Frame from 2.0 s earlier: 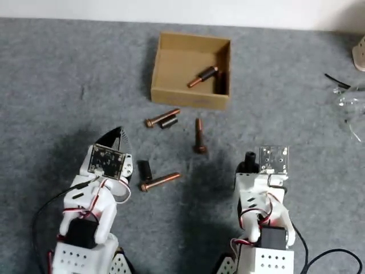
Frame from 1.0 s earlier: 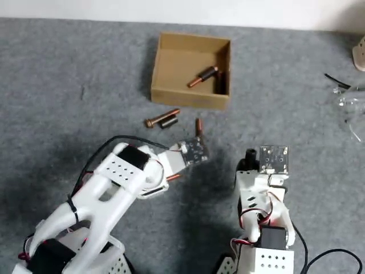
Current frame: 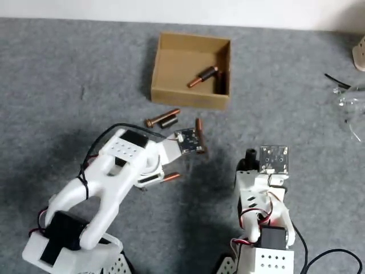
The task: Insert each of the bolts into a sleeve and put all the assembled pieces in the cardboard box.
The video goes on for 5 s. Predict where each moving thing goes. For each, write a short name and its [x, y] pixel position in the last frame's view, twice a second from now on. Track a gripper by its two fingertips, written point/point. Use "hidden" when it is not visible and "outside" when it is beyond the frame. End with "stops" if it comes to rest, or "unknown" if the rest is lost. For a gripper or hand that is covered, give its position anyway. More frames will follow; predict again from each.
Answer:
copper bolt: [160, 181] [159, 179] [157, 177] [152, 172] [151, 173] [150, 176] [143, 181] [133, 198] [133, 205] [130, 210] [130, 210]
left gripper: [148, 175]/[153, 186] [148, 174]/[153, 184] [146, 173]/[151, 182] [143, 171]/[147, 178] [144, 171]/[147, 179] [143, 174]/[146, 181] [135, 180]/[138, 187] [126, 194]/[126, 201] [128, 197]/[125, 208] [115, 188]/[127, 201] [102, 192]/[120, 197]

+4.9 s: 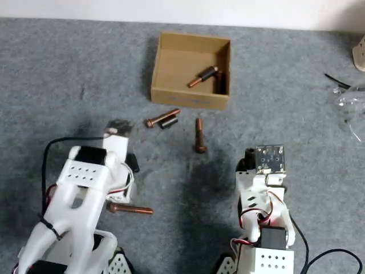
copper bolt: [130, 210] [130, 210] [127, 210] [136, 215] [136, 215] [135, 212] [131, 201] [125, 172] [115, 116] [119, 120] [123, 123]
left gripper: [103, 190]/[121, 197] [99, 200]/[118, 196] [105, 211]/[122, 201] [116, 214]/[131, 204] [124, 212]/[132, 206] [124, 208]/[130, 202] [122, 197]/[129, 192] [117, 168]/[123, 164] [106, 113]/[112, 108] [109, 115]/[117, 112] [113, 118]/[121, 115]

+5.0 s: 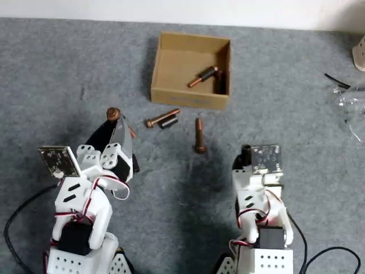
copper bolt: [123, 123] [133, 111] [164, 123] [179, 135] [181, 138] stops
black sleeve: [246, 155] [211, 153] [188, 159] [188, 159] [190, 158] [193, 157] stops
left gripper: [113, 118]/[121, 115] [119, 109]/[129, 105] [151, 118]/[162, 115] [167, 129]/[178, 129] [170, 132]/[181, 132] [166, 134]/[178, 135] [166, 136]/[177, 137] [166, 136]/[178, 137] [167, 136]/[178, 137] [167, 135]/[178, 135] [168, 134]/[178, 133]
right gripper: [240, 155]/[253, 155] [205, 155]/[217, 151] [182, 162]/[193, 155] [182, 162]/[193, 155] [184, 161]/[195, 154] [187, 159]/[198, 152] stops

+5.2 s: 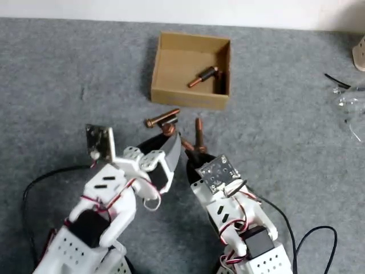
copper bolt: [179, 138] [178, 138] [178, 139] [175, 138] [172, 138] [132, 128] [107, 124] [112, 128] [121, 124] [135, 123] [163, 127]
left gripper: [168, 133]/[178, 132] [168, 133]/[177, 132] [168, 133]/[177, 131] [165, 133]/[174, 131] [161, 133]/[171, 131] [122, 126]/[130, 121] [101, 122]/[107, 117] [107, 128]/[113, 123] [114, 121]/[120, 117] [127, 116]/[133, 113] [155, 117]/[162, 116]

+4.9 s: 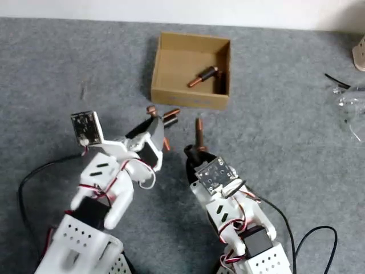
copper bolt: [159, 128] [176, 126] [180, 131] [175, 130] [152, 122] [120, 119] stops
black sleeve: [193, 155] [193, 155] [193, 155] [193, 155] [194, 158] [198, 171] [215, 194] [221, 198] [218, 196] [216, 193] [219, 188]
left gripper: [152, 118]/[159, 116] [168, 114]/[175, 114] [172, 119]/[179, 120] [167, 119]/[174, 119] [143, 112]/[150, 112] [109, 111]/[115, 110] stops
right gripper: [188, 160]/[199, 152] [188, 160]/[199, 152] [188, 160]/[199, 152] [188, 160]/[200, 152] [189, 162]/[200, 155] [193, 176]/[204, 169] [210, 197]/[221, 191] [216, 201]/[226, 195] [213, 199]/[223, 193] [211, 196]/[221, 190] [214, 191]/[225, 185]

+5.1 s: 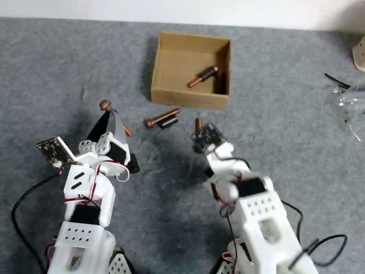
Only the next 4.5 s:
copper bolt: [117, 119] [122, 121] [127, 123] [141, 118] [171, 120] [181, 128] [180, 130] stops
black sleeve: [220, 187] [210, 166] [201, 146] [192, 152] [191, 152] [190, 153] [189, 154] [187, 154] stops
left gripper: [107, 111]/[113, 110] [113, 112]/[119, 111] [119, 113]/[125, 112] [132, 108]/[139, 107] [163, 110]/[171, 111] [172, 118]/[181, 119] [172, 119]/[181, 121] stops
right gripper: [214, 190]/[225, 184] [204, 169]/[216, 163] [194, 147]/[206, 142] [185, 154]/[197, 148] [185, 154]/[197, 149] [184, 155]/[196, 149] [182, 156]/[194, 150] [181, 157]/[193, 150] stops

